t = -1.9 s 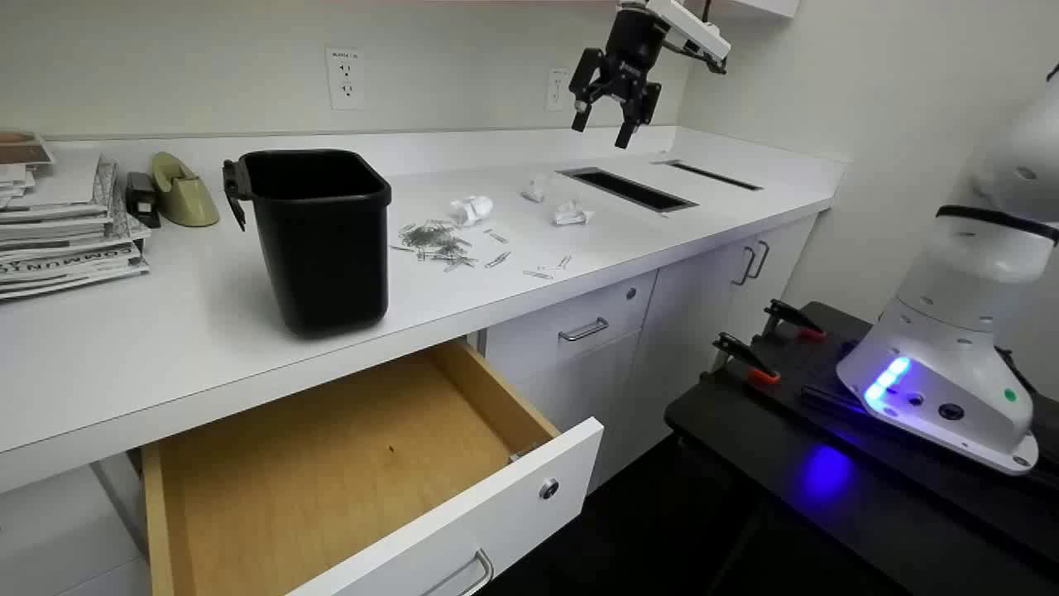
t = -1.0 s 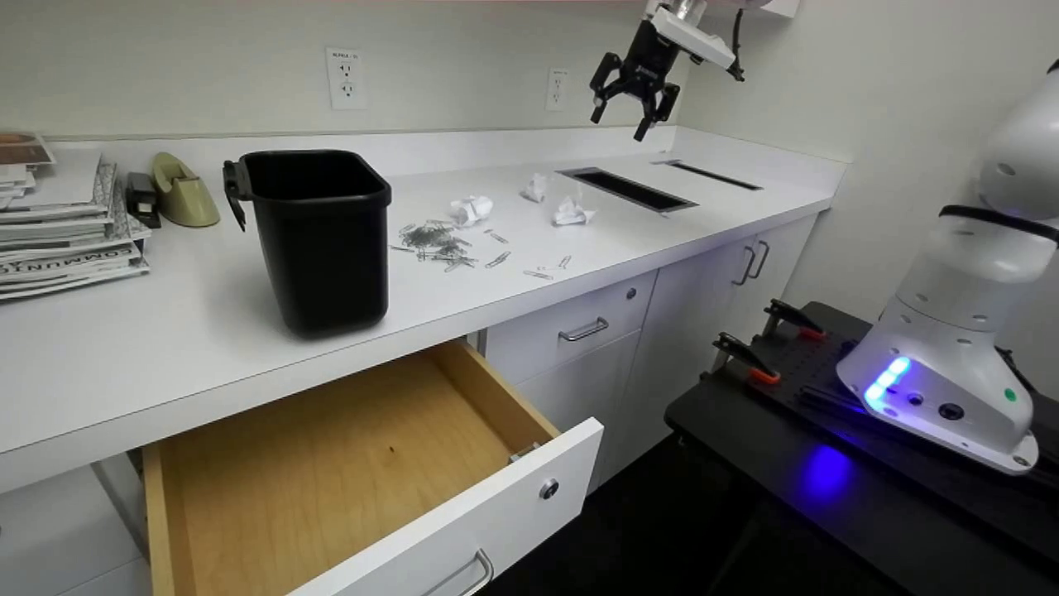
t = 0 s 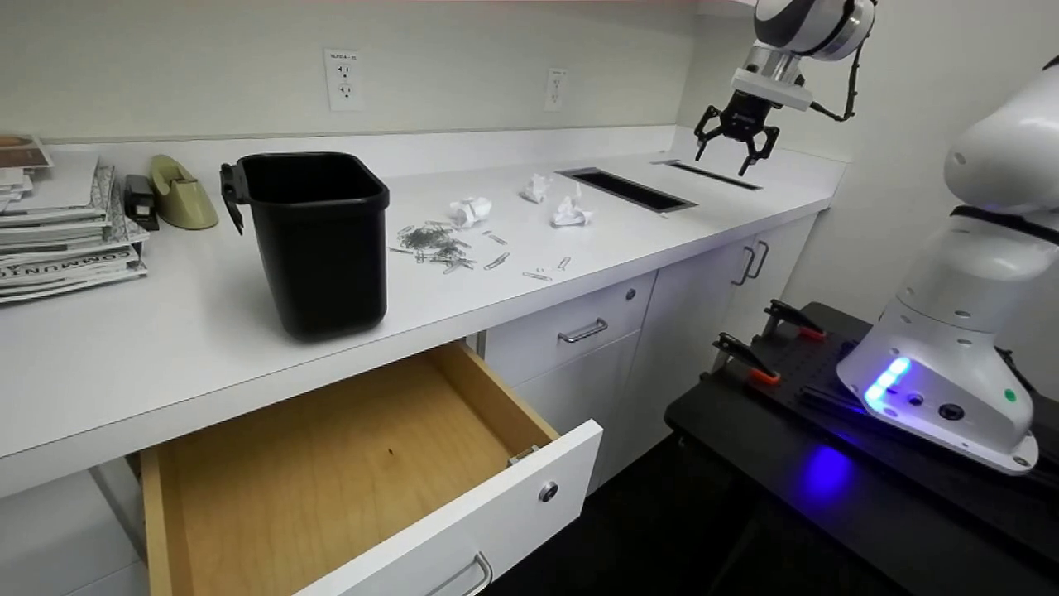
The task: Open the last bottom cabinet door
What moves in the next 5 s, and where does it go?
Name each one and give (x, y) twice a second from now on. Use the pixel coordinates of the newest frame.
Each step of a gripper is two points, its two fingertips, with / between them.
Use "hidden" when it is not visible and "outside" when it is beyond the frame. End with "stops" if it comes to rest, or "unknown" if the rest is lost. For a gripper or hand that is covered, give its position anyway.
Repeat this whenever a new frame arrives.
gripper: (738, 173)/(699, 159) (763, 182)/(724, 168) (849, 215)/(812, 200) (853, 258)/(824, 241) (848, 255)/(824, 239) (843, 251)/(828, 240) (836, 255)/(827, 246) (830, 260)/(822, 251) (807, 264)/(811, 254) (797, 255)/(804, 246) (793, 256)/(800, 247)

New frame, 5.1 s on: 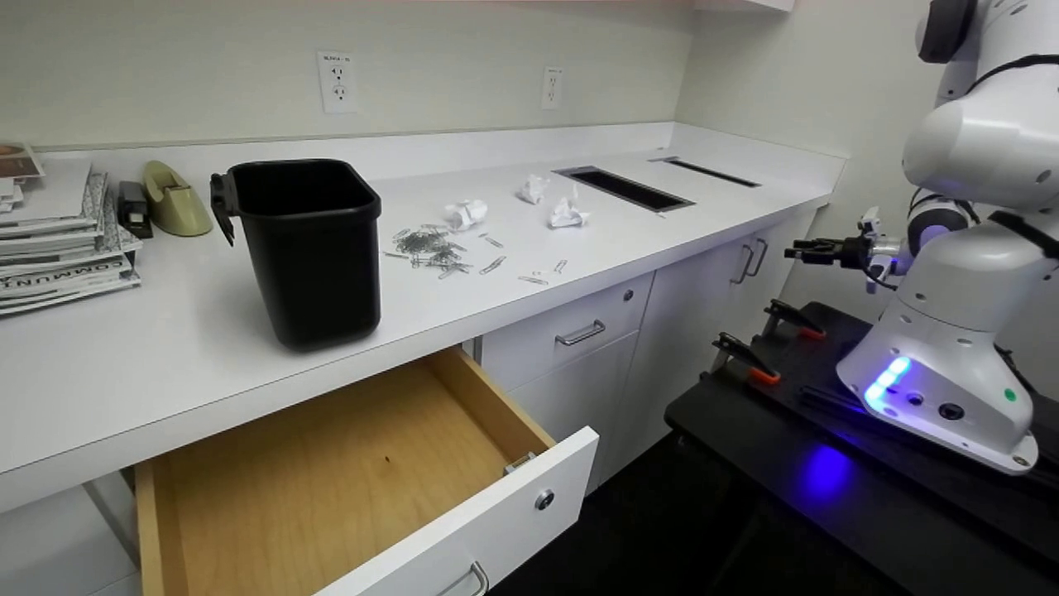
white cabinet door with metal handle: (764, 285) (764, 285) (764, 285) (764, 285) (764, 285) (769, 288) (787, 292) (811, 294) (831, 295) stops
gripper: (786, 255)/(795, 246) (765, 257)/(776, 248) (757, 259)/(768, 250) (753, 262)/(761, 256) (751, 263)/(752, 262) (769, 270)/(770, 269) (799, 280)/(799, 278) (838, 290)/(837, 288) (874, 296)/(871, 287) (887, 298)/(873, 279) (921, 277)/(895, 259)

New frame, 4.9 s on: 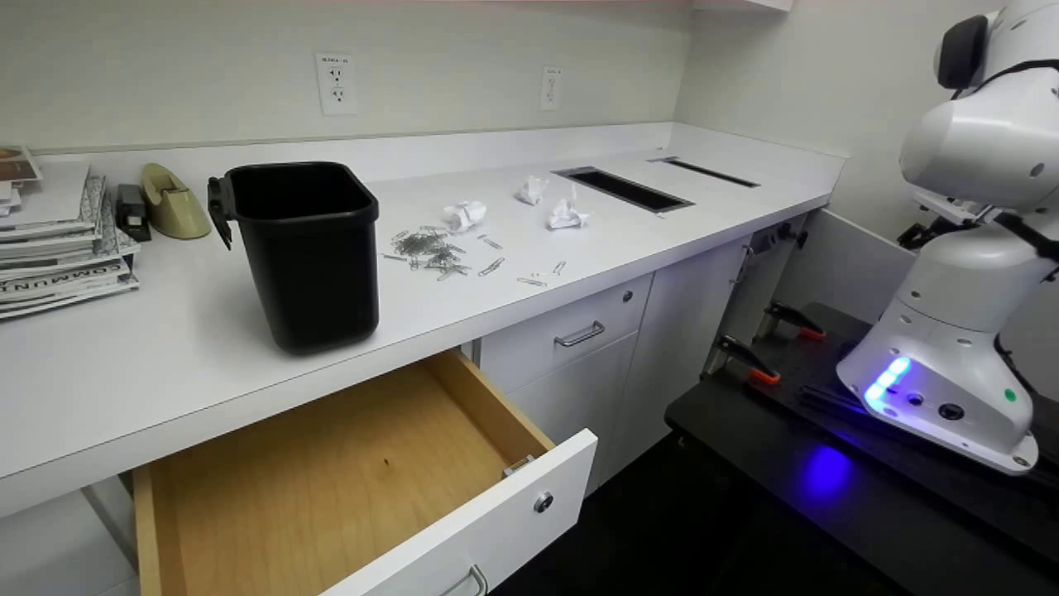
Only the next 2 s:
gripper: (918, 280)/(893, 261) (924, 268)/(893, 251) (925, 232)/(893, 213) (945, 201)/(911, 180) (942, 184)/(907, 162)

